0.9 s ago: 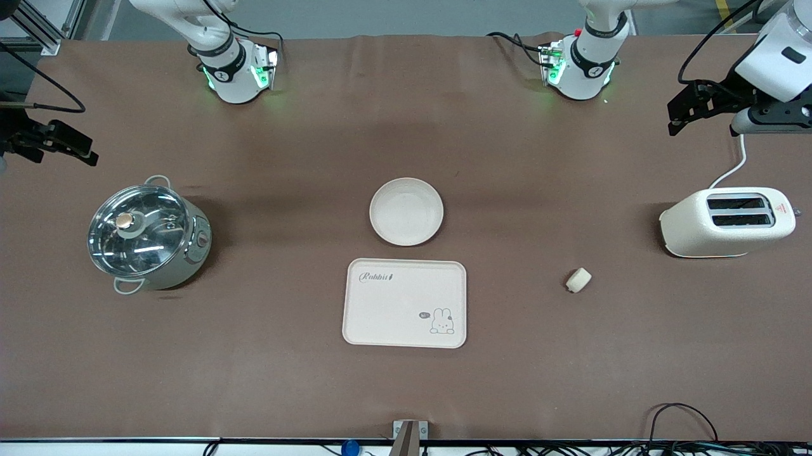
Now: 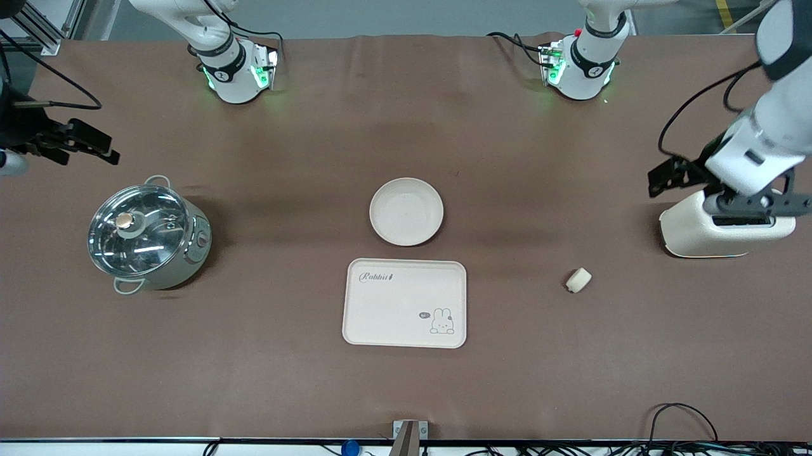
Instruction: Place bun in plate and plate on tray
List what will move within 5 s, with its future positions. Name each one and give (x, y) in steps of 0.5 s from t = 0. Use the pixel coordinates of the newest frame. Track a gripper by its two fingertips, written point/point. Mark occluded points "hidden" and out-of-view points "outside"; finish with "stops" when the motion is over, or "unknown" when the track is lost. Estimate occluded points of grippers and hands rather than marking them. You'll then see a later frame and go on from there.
small white bun: (579, 280) (579, 280) (579, 280) (575, 280) (568, 281) (499, 254) (423, 215) hidden hidden (404, 215) (391, 255)
round cream plate: (406, 212) (406, 212) (406, 212) (406, 212) (406, 212) (406, 212) (406, 212) (406, 212) (407, 213) (404, 222) (390, 263)
robot's left gripper: (653, 193)/(703, 193) (609, 248)/(648, 243) (579, 272)/(612, 265) (573, 276)/(597, 271) (575, 275)/(578, 275) (501, 252)/(505, 251) (427, 213)/(431, 212) (402, 208)/(415, 203) (404, 228)/(434, 215) (492, 266)/(528, 250) (619, 261)/(668, 251)
robot's right gripper: (70, 161)/(116, 161) (156, 193)/(196, 187) (231, 216)/(264, 212) (296, 223)/(325, 221) (343, 215)/(371, 214) (355, 211)/(383, 209) (364, 211)/(384, 209) (369, 212)/(380, 211) (373, 213)/(374, 213) (367, 221)/(368, 221) (354, 255)/(355, 255)

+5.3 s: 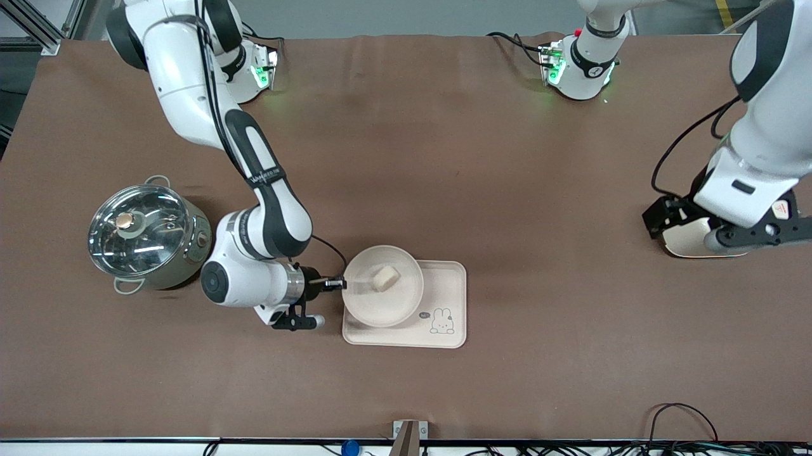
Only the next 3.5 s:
small white bun: (383, 277) (399, 289) stops
round cream plate: (382, 286) (397, 297) stops
robot's left gripper: (654, 233)/(709, 226) (685, 175)/(746, 172) (689, 144)/(746, 143) (686, 143)/(742, 143) stops
robot's right gripper: (344, 286)/(345, 285) (360, 294)/(361, 294) (359, 299)/(361, 299) (352, 302)/(371, 302) (295, 299)/(324, 300) (154, 249)/(187, 251) (20, 162)/(71, 164) (23, 150)/(74, 148)

